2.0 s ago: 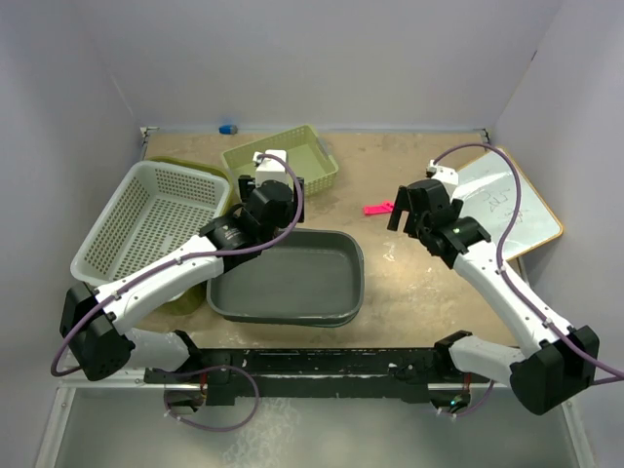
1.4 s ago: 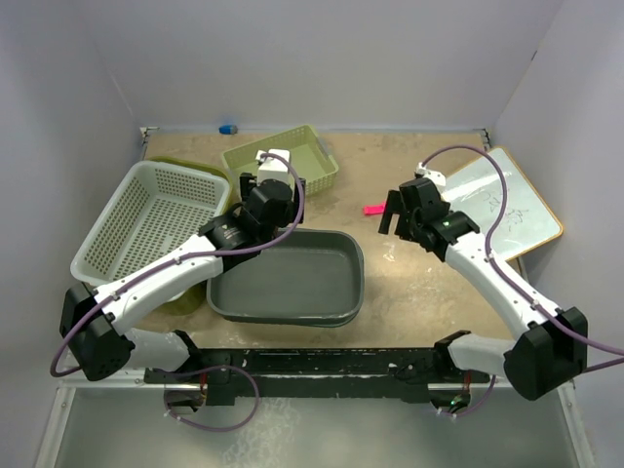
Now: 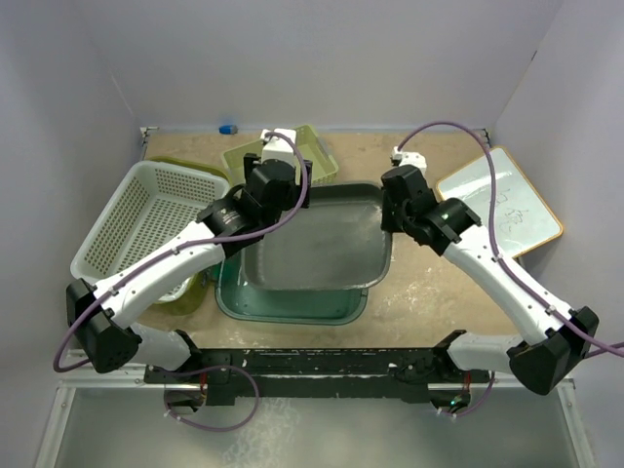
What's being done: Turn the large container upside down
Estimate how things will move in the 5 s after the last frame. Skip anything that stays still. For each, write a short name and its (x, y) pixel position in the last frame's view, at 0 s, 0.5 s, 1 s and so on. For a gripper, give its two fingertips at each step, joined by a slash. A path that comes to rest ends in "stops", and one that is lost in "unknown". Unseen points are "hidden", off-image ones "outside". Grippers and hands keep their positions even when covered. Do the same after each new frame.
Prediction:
dark gray tub: (318, 236) (386, 203) (386, 227) (386, 229) (388, 230) (389, 229) (392, 227) (394, 219) (373, 197) (341, 182) (345, 189)
translucent teal tub: (292, 277) (292, 277) (291, 289) (291, 291) (291, 292) (290, 293) stops
light green perforated basket: (281, 166) (281, 166) (281, 166) (281, 166) (281, 166) (281, 166) (281, 166) (281, 166) (280, 166) (273, 164) (261, 162)
pink clip: hidden hidden hidden hidden (417, 207) hidden hidden hidden (405, 215) (374, 212) (364, 210)
robot's left gripper: (268, 177)/(303, 182) (287, 184)/(319, 190) (305, 203)/(333, 202) (306, 208)/(333, 208) (272, 192)/(301, 188) (264, 198)/(293, 194) (263, 199)/(292, 195) (281, 203)/(308, 201) (313, 214)/(338, 217) (298, 197)/(325, 199) (300, 199)/(326, 200)
robot's right gripper: (389, 216)/(391, 216) (458, 209)/(459, 210) (450, 249)/(451, 249) (422, 246)/(453, 261) (348, 234)/(374, 225) (331, 242)/(348, 233) (341, 237)/(341, 237) (364, 195)/(365, 195) (361, 158)/(362, 158) (350, 136)/(350, 136) (376, 153)/(376, 153)

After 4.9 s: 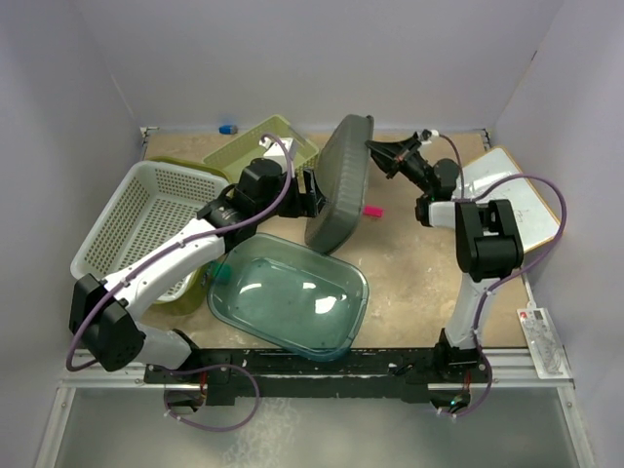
dark gray tub: (340, 184) (368, 208) (388, 212) (387, 228) (392, 227) (394, 227) (394, 215) (391, 194) (388, 174) stops
translucent teal tub: (288, 296) (287, 299) (287, 299) (287, 299) (287, 299) (287, 299) (287, 299) (287, 299) (287, 299) (285, 295) (290, 278)
robot's left gripper: (299, 198)/(326, 200) (308, 206)/(334, 208) (319, 210)/(344, 212) (320, 221)/(345, 222) (336, 242)/(360, 246) (349, 217)/(373, 218) (310, 188)/(338, 191) (295, 220)/(324, 225) (280, 252)/(310, 252) (292, 253)/(314, 243) (331, 254)/(334, 254)
robot's right gripper: (366, 145)/(366, 145) (414, 180)/(410, 185) (433, 168)/(439, 193) (428, 186)/(453, 206) (402, 238)/(433, 250) (397, 280)/(425, 295) (387, 236)/(411, 252) (384, 203)/(409, 217) (362, 235)/(389, 233) (362, 238)/(388, 236) (384, 233)/(416, 238)

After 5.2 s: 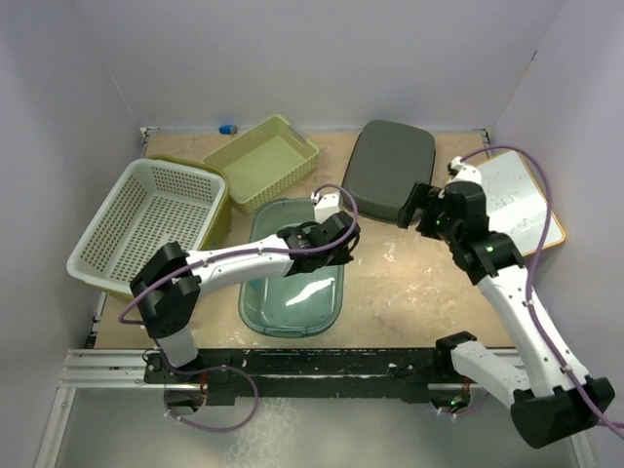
translucent teal tub: (293, 267) (368, 246) (379, 259) (375, 282) (376, 293) (379, 293) (385, 292) (402, 283) stops
light green perforated basket: (261, 162) (261, 162) (261, 162) (261, 162) (261, 162) (261, 162) (261, 162) (261, 162) (261, 162) (274, 161) (295, 158)
robot's left gripper: (345, 254)/(349, 254) (406, 222)/(409, 220) (389, 218)/(388, 215) (353, 250)/(355, 236) (330, 239)/(347, 233) (277, 170)/(308, 164) (228, 162)/(261, 151) (243, 171)/(275, 162) (259, 163)/(285, 161) (278, 180)/(301, 184) (309, 189)/(311, 189)
robot's right gripper: (401, 211)/(435, 220) (447, 167)/(488, 184) (443, 174)/(484, 190) (436, 188)/(475, 202) (414, 211)/(452, 219) (335, 263)/(363, 249) (292, 346)/(310, 317) (317, 322)/(340, 294) (338, 250)/(374, 241) (353, 244)/(390, 240) (356, 246)/(394, 244)

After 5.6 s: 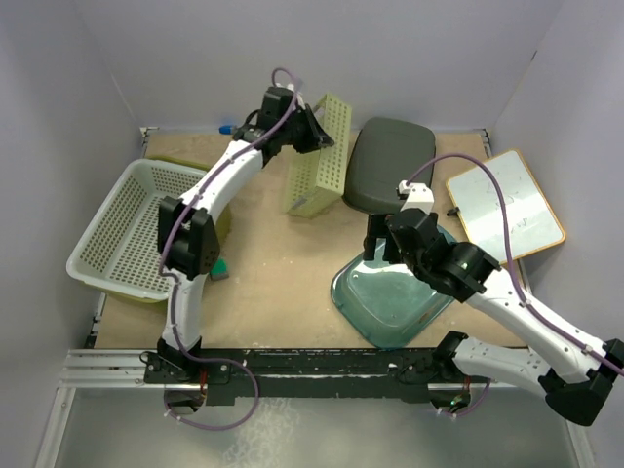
light green perforated basket: (318, 156) (334, 155) (323, 170) (310, 176) (304, 188) (304, 188) (294, 182) (285, 176) (274, 169) (258, 161) (253, 158)
robot's left gripper: (333, 144)/(334, 143) (332, 130)/(332, 129) (311, 157)/(311, 150) (267, 180)/(277, 172) (254, 166)/(275, 163) (199, 186)/(224, 181) (191, 196)/(216, 191) (190, 201)/(214, 196) (192, 201)/(217, 196) (188, 200)/(213, 194) (185, 212)/(210, 205)
robot's right gripper: (366, 241)/(404, 240) (371, 239)/(410, 239) (371, 239)/(409, 239) (367, 239)/(405, 239) (348, 245)/(384, 241) (311, 247)/(342, 237) (290, 223)/(318, 218) (269, 220)/(294, 213) (265, 215)/(288, 214) (249, 192)/(269, 192) (237, 183)/(255, 185)

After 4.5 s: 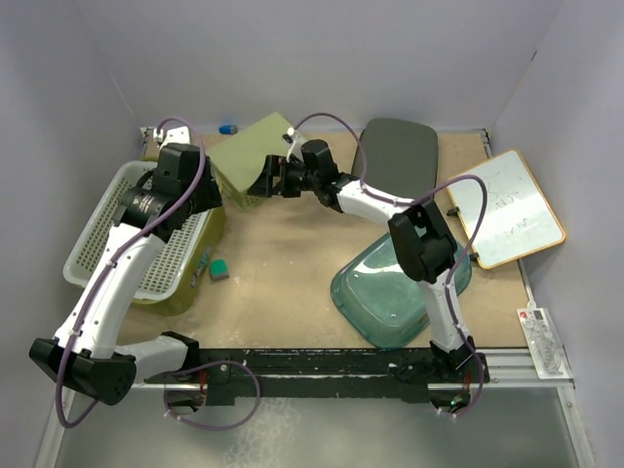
white perforated basket: (142, 230) (142, 230) (142, 230) (148, 230) (161, 230) (168, 224) (189, 196) (241, 158) (291, 166) (321, 202) (311, 215)
olive green tub: (157, 235) (157, 235) (157, 235) (161, 235) (169, 235) (175, 234) (181, 234) (183, 234) (181, 234) stops
small green block: (218, 269) (218, 269) (218, 269) (221, 270) (229, 274) (237, 277) (240, 277) (247, 278) stops
robot's left gripper: (187, 200)/(213, 194) (185, 214)/(211, 207) (188, 225)/(207, 221) (189, 226)/(211, 221) (222, 217)/(229, 216) (226, 215)/(228, 214) (211, 175)/(214, 175) (225, 119)/(228, 118) (290, 119)/(292, 119) (316, 171)/(318, 170) (283, 175)/(285, 174)
robot's right gripper: (250, 193)/(270, 192) (236, 181)/(254, 183) (260, 186)/(273, 185) (304, 234)/(322, 227) (316, 249)/(336, 241) (318, 251)/(339, 243) (319, 253)/(341, 246) (330, 232)/(356, 224) (369, 212)/(403, 211) (387, 212)/(423, 215) (388, 214)/(423, 217)

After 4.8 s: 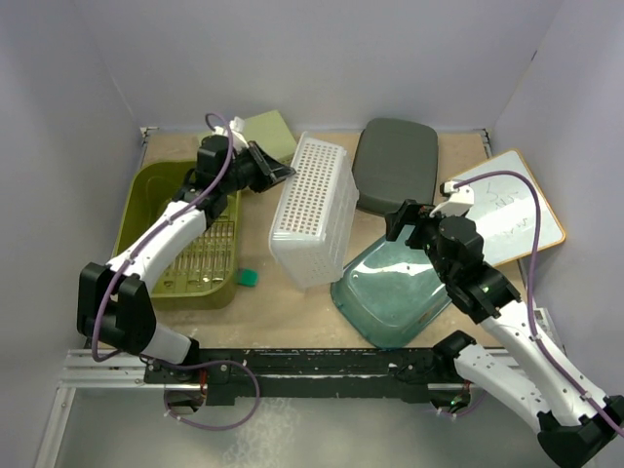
dark gray tub: (393, 168) (393, 168) (395, 168) (395, 169) (402, 169) (411, 169) stops
white perforated basket: (314, 210) (303, 226) (291, 236) (291, 238) (291, 238) (291, 238) (291, 238) (297, 232) (305, 224) (310, 220) (310, 220)
robot's left gripper: (293, 173)/(294, 172) (260, 196)/(274, 190) (253, 166)/(276, 163) (259, 180)/(283, 179) (257, 199)/(279, 197) (261, 220)/(282, 221) (261, 270)/(282, 273) (279, 232)/(298, 233) (285, 215)/(303, 217) (258, 187)/(277, 184) (249, 156)/(265, 152)
robot's right gripper: (388, 214)/(423, 216) (386, 216)/(422, 219) (372, 226)/(407, 226) (337, 163)/(368, 166) (334, 167)/(362, 173) (342, 151)/(370, 159) (354, 196)/(383, 197) (365, 201)/(396, 200) (369, 205)/(401, 204) (351, 223)/(377, 226) (327, 227)/(351, 231)

